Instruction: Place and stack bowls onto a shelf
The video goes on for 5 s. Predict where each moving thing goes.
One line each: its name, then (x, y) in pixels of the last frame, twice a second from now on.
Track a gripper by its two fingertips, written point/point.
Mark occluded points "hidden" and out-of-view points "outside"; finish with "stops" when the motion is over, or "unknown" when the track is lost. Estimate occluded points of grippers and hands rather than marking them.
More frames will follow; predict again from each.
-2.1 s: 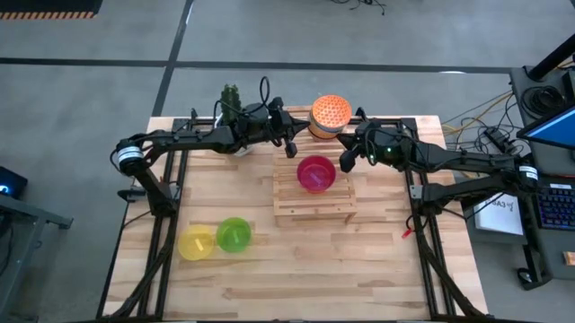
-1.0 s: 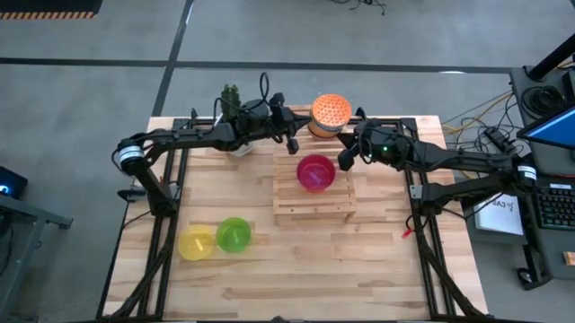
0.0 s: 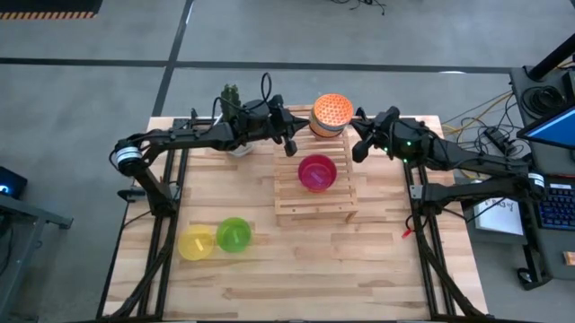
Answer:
green plastic bowl: (234, 235) (234, 235) (234, 235) (234, 235) (237, 233) (255, 224) (281, 195) (311, 162) (324, 164) (325, 171) (323, 172)
robot's left gripper: (309, 122)/(309, 122) (287, 157)/(287, 157) (236, 218)/(236, 218) (233, 243)/(234, 252) (233, 250)/(233, 253) (242, 243)/(242, 244) (271, 214)/(271, 214) (300, 181)/(300, 181) (313, 179)/(313, 180) (315, 172)/(311, 179) (283, 184)/(280, 192)
robot's right gripper: (351, 121)/(351, 121) (343, 146)/(343, 146) (336, 192)/(336, 192) (339, 214)/(339, 214) (340, 216)/(340, 216) (340, 216)/(340, 216) (344, 225)/(344, 225) (341, 223)/(341, 223) (339, 226)/(339, 226) (339, 225)/(339, 225) (332, 211)/(332, 211)

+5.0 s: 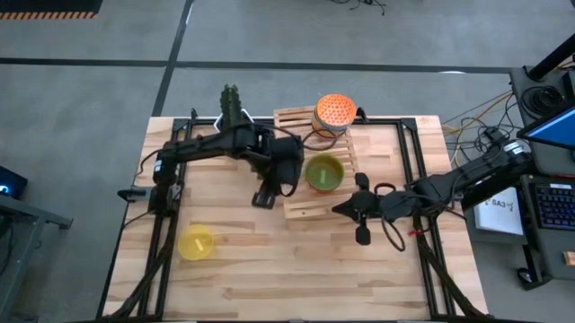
yellow plastic bowl: (196, 242) (196, 242) (196, 242) (196, 242) (204, 248) (213, 253) (213, 253) (210, 249) (216, 249) (232, 240) (274, 201)
robot's left gripper: (283, 184)/(280, 192) (252, 209)/(251, 217) (197, 243)/(201, 249) (203, 250)/(207, 256) (210, 258)/(210, 259) (232, 261)/(232, 261) (230, 254)/(232, 260) (220, 257)/(223, 268) (225, 260)/(226, 266) (227, 263)/(227, 263) (272, 225)/(272, 225)
robot's right gripper: (332, 211)/(332, 211) (332, 219)/(332, 219) (331, 219)/(331, 219) (331, 219)/(331, 219) (331, 219)/(331, 219) (335, 223)/(335, 223) (336, 224)/(336, 224) (336, 224)/(336, 224) (336, 224)/(336, 224) (340, 229)/(340, 229) (342, 232)/(342, 232)

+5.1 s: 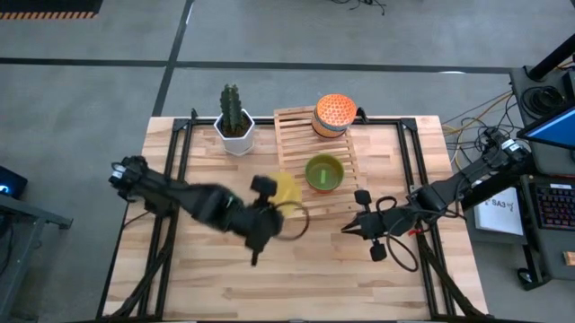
yellow plastic bowl: (283, 192) (310, 170) (320, 166) (324, 166) (324, 170) stops
robot's left gripper: (280, 213)/(280, 213) (309, 188)/(309, 188) (318, 182)/(318, 182) (322, 184)/(322, 184) (321, 178)/(320, 187) (293, 183)/(291, 192) (256, 181)/(255, 189) (228, 174)/(228, 182) (221, 174)/(221, 181) (227, 182)/(227, 187) (227, 175)/(228, 179)
robot's right gripper: (342, 232)/(342, 232) (342, 231)/(342, 231) (342, 231)/(342, 231) (341, 231)/(341, 231) (341, 231)/(341, 231) (332, 219)/(332, 219) (340, 199)/(340, 199) (364, 192)/(364, 192) (369, 189)/(369, 189) (363, 195)/(363, 195) (362, 193)/(362, 193)

